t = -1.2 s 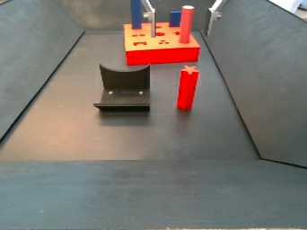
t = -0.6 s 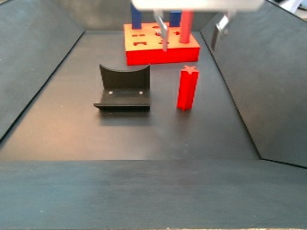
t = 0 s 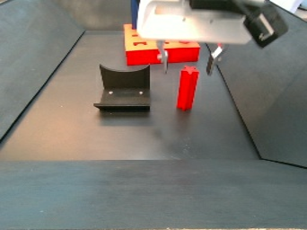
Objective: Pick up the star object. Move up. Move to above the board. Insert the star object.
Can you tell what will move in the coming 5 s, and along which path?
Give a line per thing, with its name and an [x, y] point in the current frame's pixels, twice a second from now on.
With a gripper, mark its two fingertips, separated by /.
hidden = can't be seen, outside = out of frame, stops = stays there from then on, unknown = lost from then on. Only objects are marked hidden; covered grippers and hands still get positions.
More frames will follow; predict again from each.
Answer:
red star peg: [188, 88] [188, 88] [188, 88] [185, 87] [184, 85] [187, 74] [197, 50] [207, 26] [213, 12] [217, 0] hidden
gripper: [167, 72]/[205, 73] [168, 80]/[205, 81] [168, 87]/[205, 86] [177, 85]/[193, 85] [176, 84]/[192, 84] [175, 75]/[192, 75] [182, 53]/[201, 53] [193, 26]/[214, 25] outside outside outside

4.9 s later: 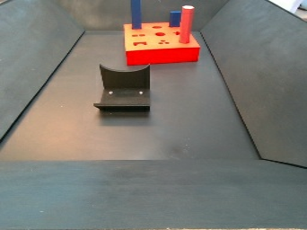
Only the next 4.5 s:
red star peg: hidden hidden hidden hidden [181, 0] [182, 0] [182, 2] [181, 9] [181, 16] [179, 19]
gripper: outside outside outside outside outside outside outside [176, 1]/[187, 1] [176, 13]/[187, 14] [174, 14]/[185, 14]

